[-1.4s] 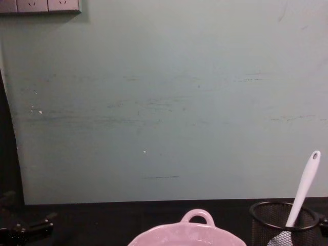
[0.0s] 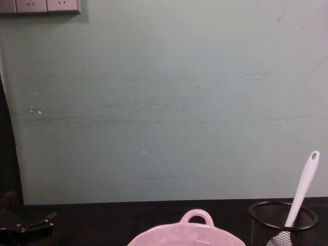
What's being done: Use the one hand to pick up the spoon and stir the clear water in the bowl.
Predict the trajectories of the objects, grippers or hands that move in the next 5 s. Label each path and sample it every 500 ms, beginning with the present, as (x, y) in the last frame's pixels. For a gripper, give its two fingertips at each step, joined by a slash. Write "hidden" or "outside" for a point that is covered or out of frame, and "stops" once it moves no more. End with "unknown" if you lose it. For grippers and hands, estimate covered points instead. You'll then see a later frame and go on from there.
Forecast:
white silicone spatula: (293, 217) (293, 217) (293, 217) (293, 217) (292, 217) (292, 216) (291, 213) (290, 195) (287, 156) (285, 138) (280, 130)
robot's right gripper: outside outside (312, 168)/outside (313, 158)/outside (305, 155)/(319, 180) (303, 158)/(310, 170) (310, 156)/(312, 159) (300, 141)/(303, 143) (289, 85)/(292, 85) (286, 76)/(290, 76) (286, 76)/(289, 76)

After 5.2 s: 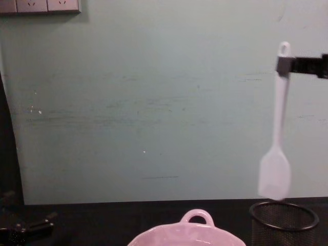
white silicone spatula: (278, 127) (228, 163) (179, 200) (181, 200) (183, 199) (200, 203) (178, 212) (161, 211) (181, 206) (194, 206) (179, 205)
robot's right gripper: (279, 63)/(282, 63) (201, 87)/(205, 86) (173, 138)/(177, 136) (156, 144)/(160, 142) (180, 144)/(184, 143) (201, 146)/(204, 144) (172, 157)/(176, 154) (146, 151)/(150, 149) (182, 148)/(185, 146) (195, 153)/(199, 151) (154, 156)/(158, 154)

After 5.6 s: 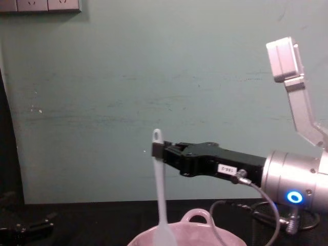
white silicone spatula: (161, 204) (185, 207) (195, 211) (167, 213) (175, 203) (202, 200) (183, 212) (158, 212) (185, 208) (195, 206) (181, 208)
robot's right gripper: (156, 148)/(160, 146) (201, 143)/(204, 142) (191, 154)/(195, 152) (149, 152)/(153, 150) (173, 145)/(177, 144) (201, 143)/(205, 141) (175, 156)/(179, 154) (144, 152)/(148, 150) (177, 150)/(181, 148) (201, 153)/(205, 152) (169, 163)/(173, 161)

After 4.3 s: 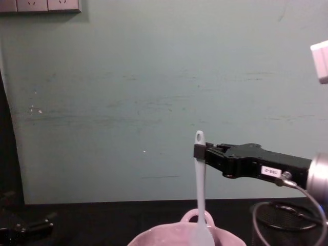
white silicone spatula: (201, 206) (187, 207) (172, 208) (166, 209) (193, 209) (179, 217) (169, 221) (179, 217) (189, 214) (174, 214) (170, 196)
robot's right gripper: (197, 149)/(201, 148) (189, 159)/(193, 157) (147, 160)/(152, 158) (161, 153)/(165, 151) (201, 150)/(205, 148) (181, 158)/(185, 155) (141, 157)/(146, 154) (164, 152)/(168, 150) (195, 154)/(199, 152) (172, 160)/(176, 157) (166, 147)/(170, 144)

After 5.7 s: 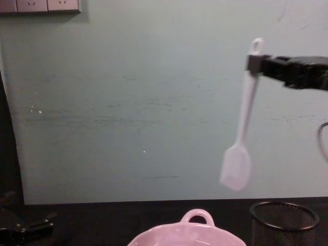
white silicone spatula: (242, 122) (260, 152) (278, 182) (291, 203) (295, 210) (300, 217) stops
robot's right gripper: (253, 61)/(258, 60) (294, 78)/(299, 78) (296, 130)/(301, 130) (307, 149)/(310, 150) (319, 161)/(324, 165) (327, 158)/outside outside outside (324, 211)/outside (321, 203)/outside (321, 203)/outside

